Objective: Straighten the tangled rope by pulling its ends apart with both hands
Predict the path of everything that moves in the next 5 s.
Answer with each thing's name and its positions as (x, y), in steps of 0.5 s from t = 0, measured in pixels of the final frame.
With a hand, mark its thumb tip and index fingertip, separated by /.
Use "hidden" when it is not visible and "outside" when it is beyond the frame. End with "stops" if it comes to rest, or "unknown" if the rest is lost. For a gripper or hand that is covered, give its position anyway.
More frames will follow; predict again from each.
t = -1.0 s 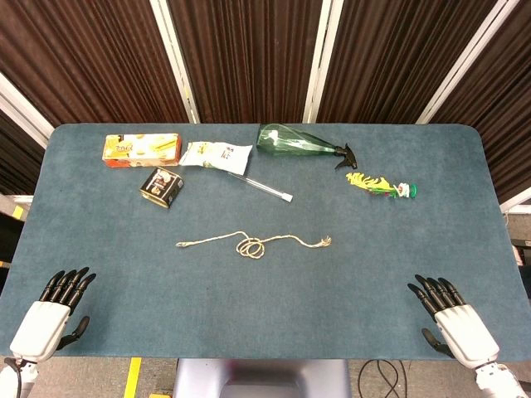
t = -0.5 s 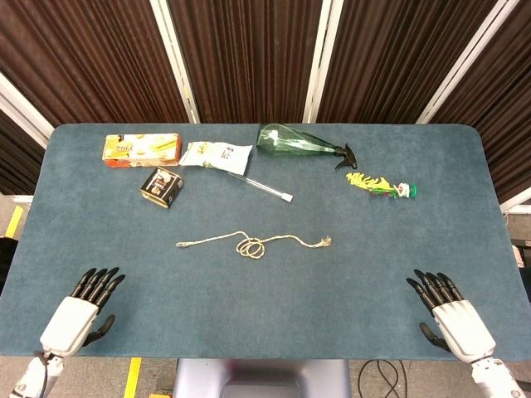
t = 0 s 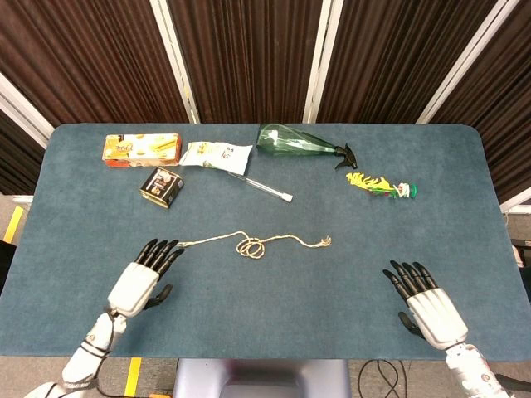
left robot hand: (170, 285)/(183, 250) (195, 265)/(206, 241) (203, 256)/(211, 239) (192, 248)/(195, 240) (188, 246)/(191, 240) (187, 245)/(189, 240) (187, 245)/(189, 240) (184, 245)/(186, 241) (177, 246)/(179, 242) (173, 246)/(174, 241) (170, 244)/(172, 240)
right robot hand: (400, 313)/(383, 270) (391, 306)/(373, 265) (394, 299)/(378, 259) (394, 299)/(378, 259) (394, 300)/(378, 259) (392, 300)/(376, 260) (391, 300)/(374, 260) (381, 292)/(365, 257) (351, 258)/(342, 242) (329, 242)/(324, 233) (319, 240)/(315, 232)

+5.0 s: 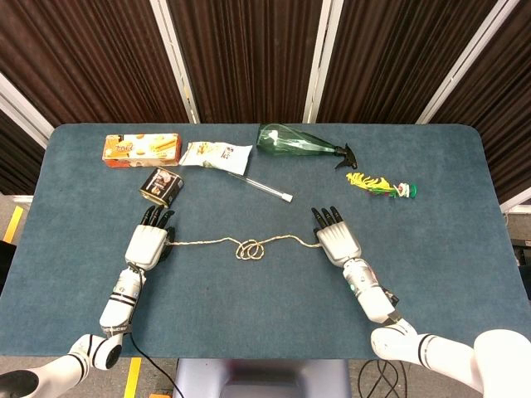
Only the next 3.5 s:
beige twisted rope: (249, 246) (248, 246) (247, 246) (263, 248) (278, 254) (280, 257) (280, 262) (280, 262)
left robot hand: (170, 244)/(172, 240) (168, 243)/(170, 239) (163, 241)/(165, 238) (140, 240)/(141, 236) (118, 247)/(119, 243) (119, 248)/(121, 243) (126, 250)/(128, 240) (128, 251)/(133, 219)
right robot hand: (319, 240)/(315, 232) (319, 244)/(314, 235) (324, 241)/(321, 232) (387, 242)/(383, 232) (434, 259)/(432, 251) (438, 267)/(436, 260) (432, 271)/(429, 258) (433, 273)/(425, 238)

